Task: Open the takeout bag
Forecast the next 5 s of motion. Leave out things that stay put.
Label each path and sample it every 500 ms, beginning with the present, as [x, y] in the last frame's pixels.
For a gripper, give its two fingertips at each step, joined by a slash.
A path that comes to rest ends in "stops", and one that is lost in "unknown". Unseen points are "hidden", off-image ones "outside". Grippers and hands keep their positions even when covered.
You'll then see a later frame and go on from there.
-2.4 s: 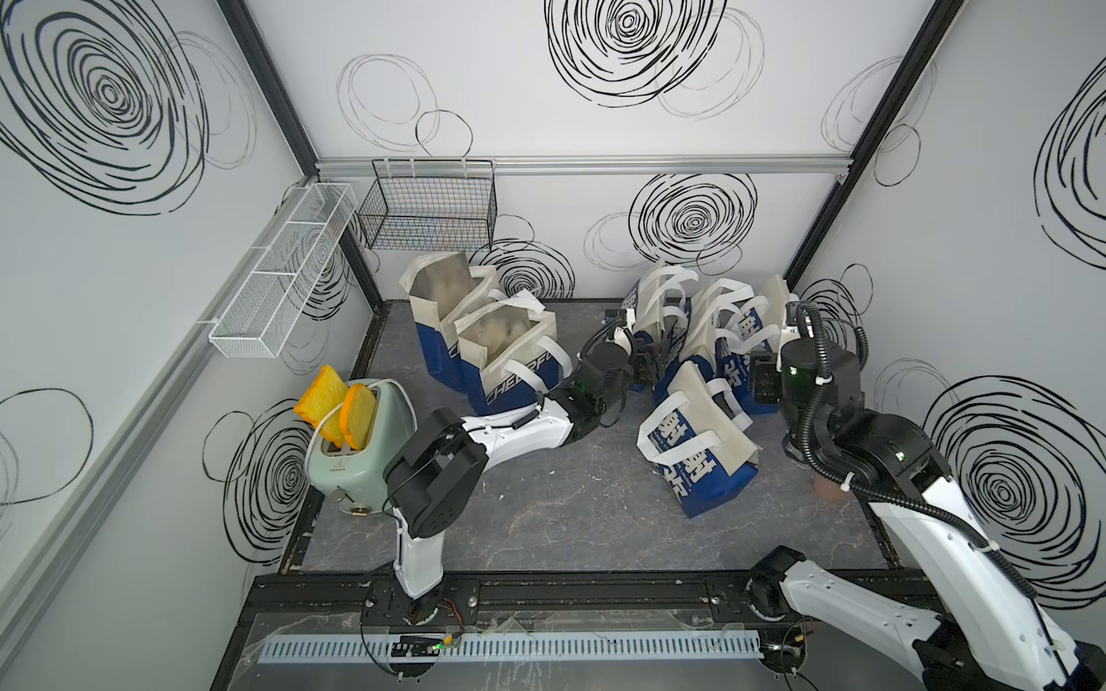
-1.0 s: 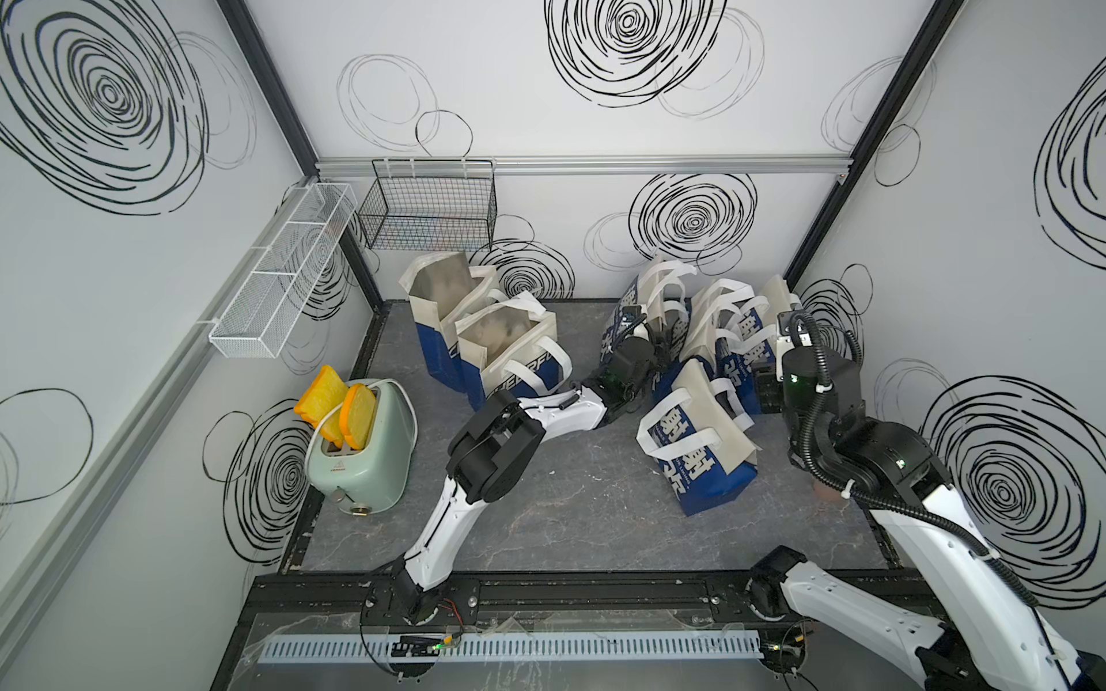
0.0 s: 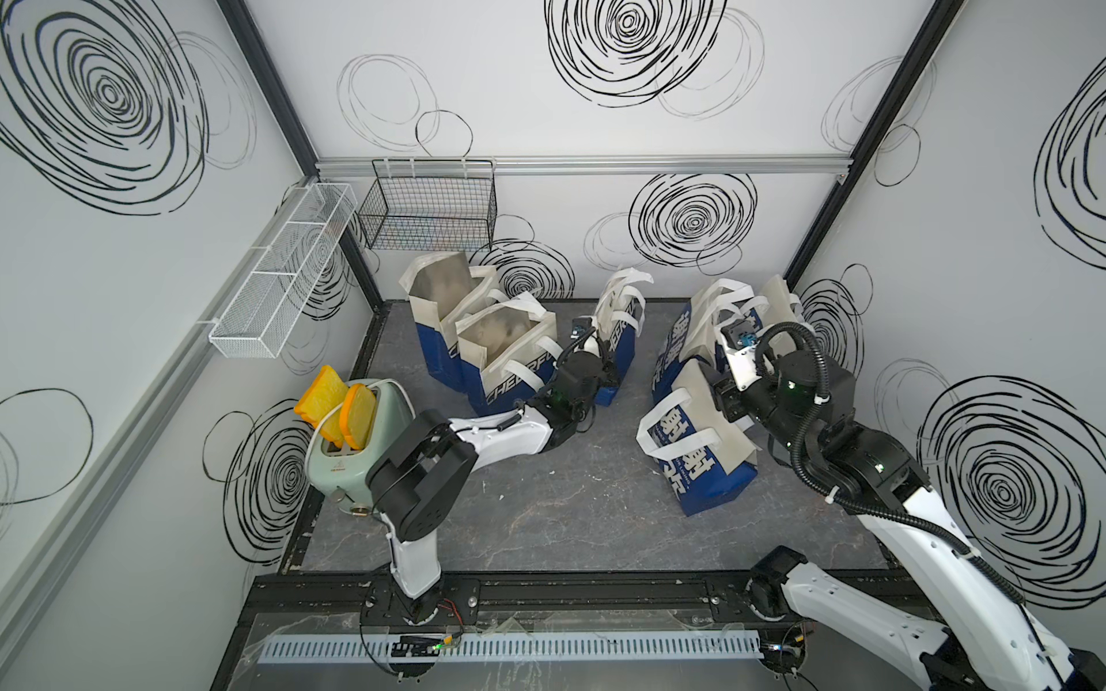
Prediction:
blue and white takeout bag: [617, 337] [600, 368] [590, 388] [592, 391] [592, 392] [591, 392] [591, 393] [591, 394] [588, 390] stops
left gripper: [607, 359]/[613, 363] [581, 401]/[588, 405] [566, 429]/[573, 432] [569, 433]/[576, 437] [570, 434]/[577, 438] [570, 434]/[577, 437] [571, 434]/[578, 437] [572, 434]/[579, 437] [568, 429]/[575, 433] stops
right gripper: [715, 392]/[731, 377] [643, 417]/[661, 394] [594, 429]/[612, 402] [581, 422]/[596, 396] [571, 417]/[585, 392] [565, 413]/[580, 388] [561, 409]/[576, 386] [560, 408]/[574, 387] [567, 406]/[578, 386] [569, 402]/[579, 384] [566, 392]/[577, 377]

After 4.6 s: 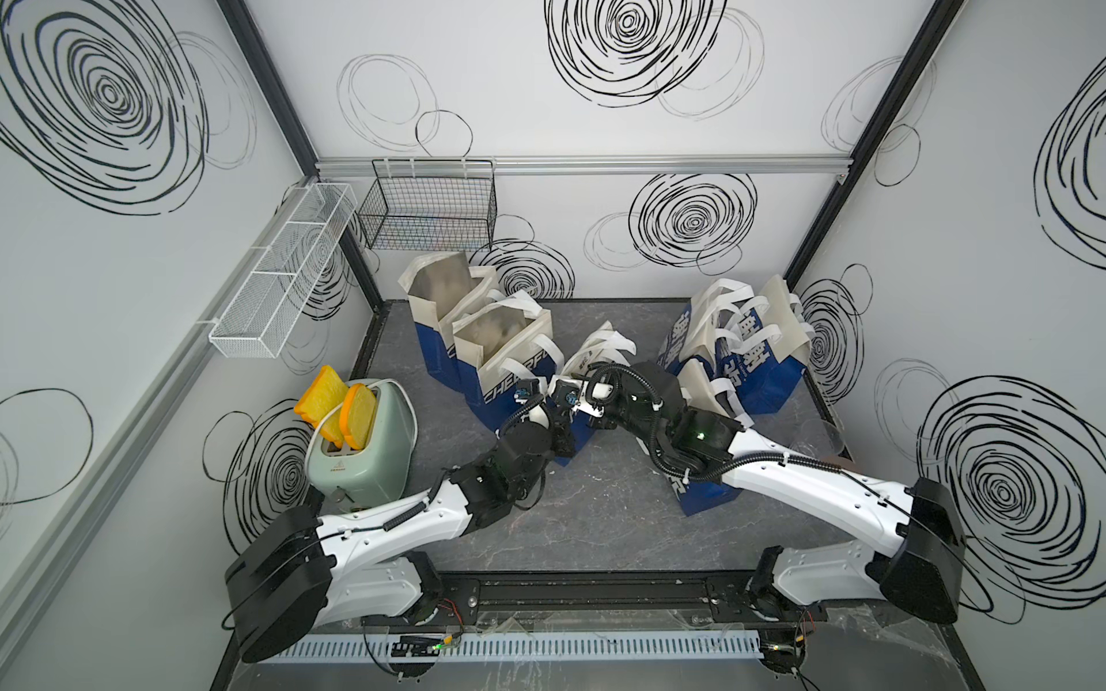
right gripper: [569, 401]/[579, 384] [566, 389]/[576, 375] [593, 387]/[605, 369] [590, 409]/[603, 386] [579, 428]/[593, 402] [572, 415]/[587, 389] [565, 406]/[580, 380] [556, 400]/[571, 378] [558, 396]/[570, 378] [565, 392]/[575, 378] [569, 389]/[577, 375]

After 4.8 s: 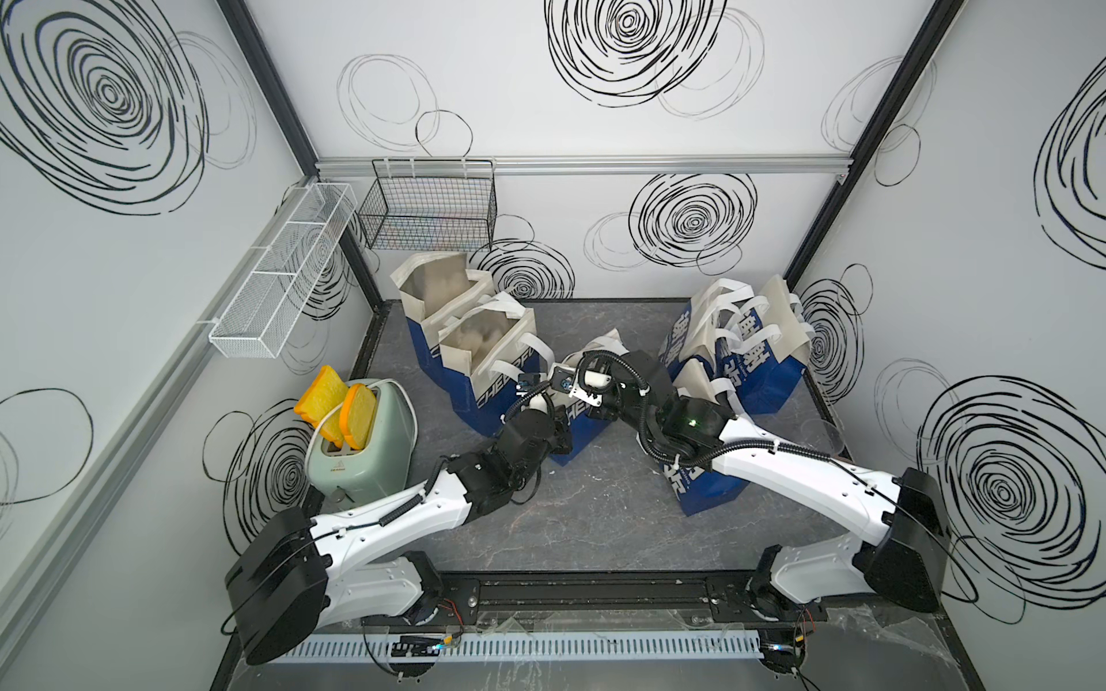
right gripper: [569, 390]/[577, 377] [569, 386]/[578, 373] [570, 382]/[578, 369] [571, 380]/[579, 368] [573, 390]/[581, 377] [575, 400]/[583, 387] [575, 394]/[584, 381] [579, 375]/[586, 365] [580, 366]/[587, 358] [600, 358]/[608, 347] [611, 368]/[620, 355]

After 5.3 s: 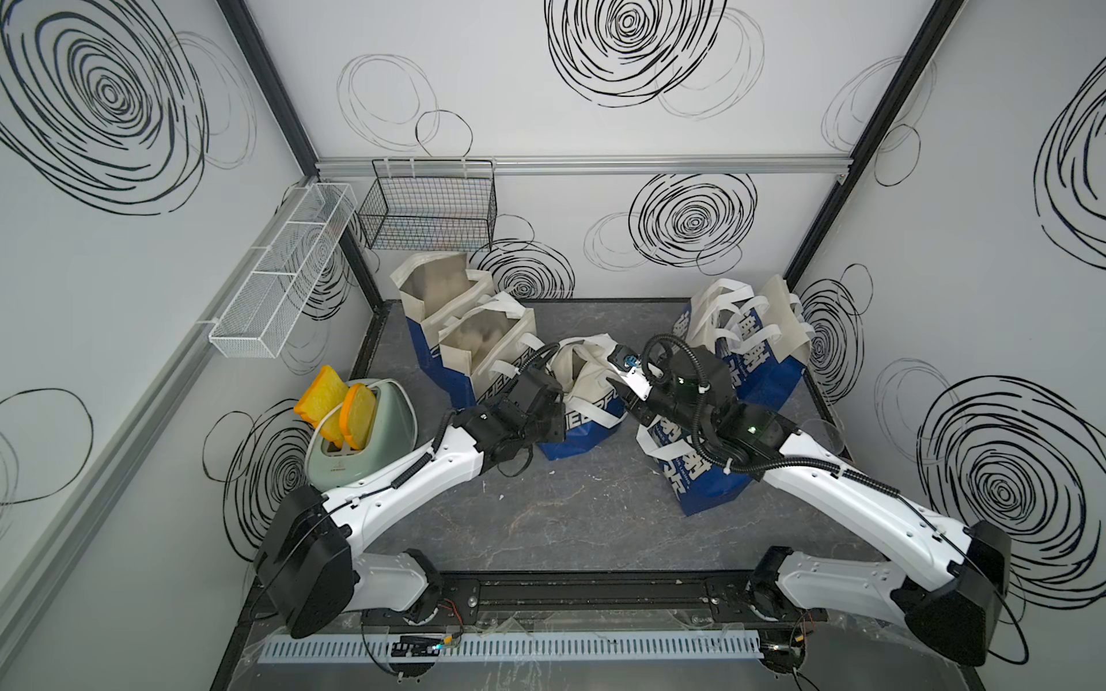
blue and white takeout bag: [581, 396] [579, 397] [579, 397] [580, 397] [581, 395] [582, 394] [582, 391] [579, 377] [586, 361] [599, 352] [612, 343]
left gripper: [560, 415]/[567, 418] [560, 416]/[567, 420] [560, 416]/[567, 420] [560, 417]/[567, 421] [560, 420]/[567, 424] [559, 425]/[566, 429] [558, 429]/[565, 432] [561, 409]/[568, 412] [580, 394]/[587, 397] [596, 380]/[605, 387] [611, 367]/[623, 377]
right gripper: [608, 385]/[619, 371] [595, 385]/[605, 371] [587, 376]/[597, 363] [586, 372]/[596, 361] [589, 368]/[598, 357] [588, 358]/[598, 349] [589, 349]/[600, 341] [618, 355]/[632, 343] [642, 374]/[657, 360] [666, 377]/[682, 363] [692, 377]/[707, 364]

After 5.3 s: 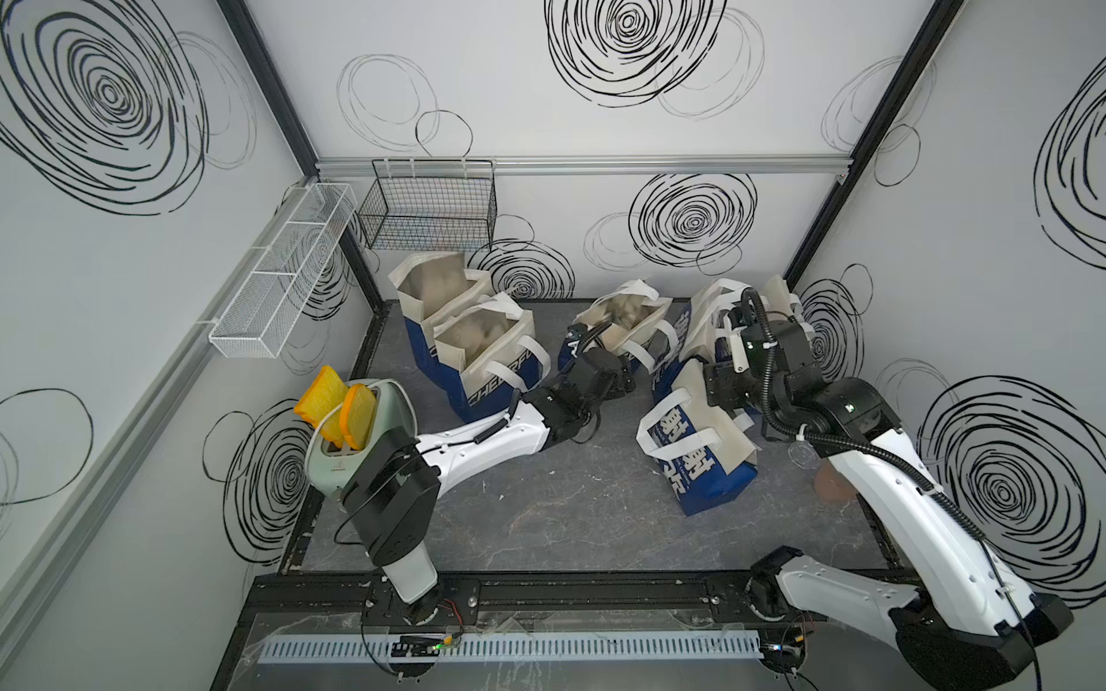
blue and white takeout bag: [698, 442] [698, 442] [692, 443] [644, 450] [593, 433] [579, 415] stops
left gripper: [619, 359]/[633, 371] [603, 409]/[619, 420] [534, 442]/[559, 448] [506, 461]/[536, 467] [520, 476]/[549, 485] [540, 485]/[569, 499] [544, 483]/[576, 498] [548, 480]/[581, 496] [552, 480]/[586, 493] [564, 473]/[599, 480] [589, 467]/[623, 468]
right gripper: [705, 377]/[721, 365] [705, 409]/[717, 390] [700, 409]/[709, 398] [660, 414]/[667, 405] [608, 397]/[615, 389] [588, 380]/[595, 373] [582, 379]/[589, 372] [579, 378]/[586, 371] [586, 381]/[599, 358] [665, 394]/[695, 372] [691, 406]/[727, 379]

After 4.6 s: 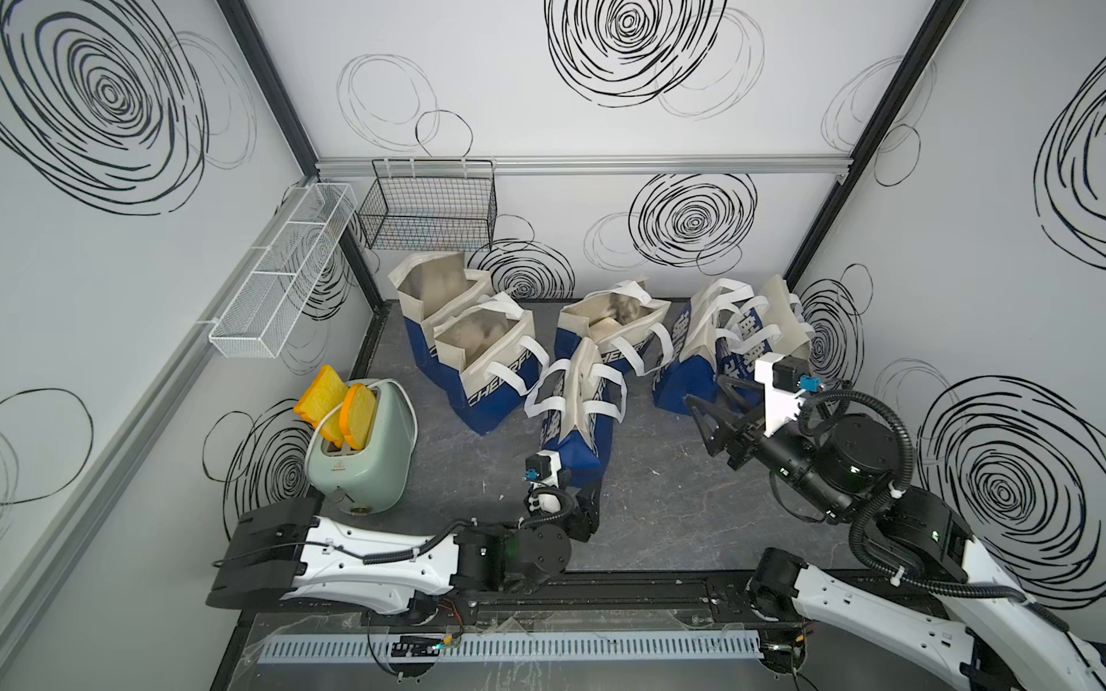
left gripper: [567, 472]/[601, 477] [594, 466]/[629, 466] [584, 452]/[619, 451] [580, 444]/[608, 443] [576, 438]/[597, 438] [574, 434]/[587, 434] [575, 437]/[586, 437] stops
right gripper: [684, 397]/[719, 377] [693, 408]/[729, 380] [693, 413]/[732, 386] [672, 423]/[706, 393] [645, 433]/[672, 401] [621, 442]/[641, 409] [604, 448]/[623, 417] [593, 449]/[608, 419] [584, 446]/[596, 418] [580, 442]/[592, 416] [575, 439]/[588, 415]

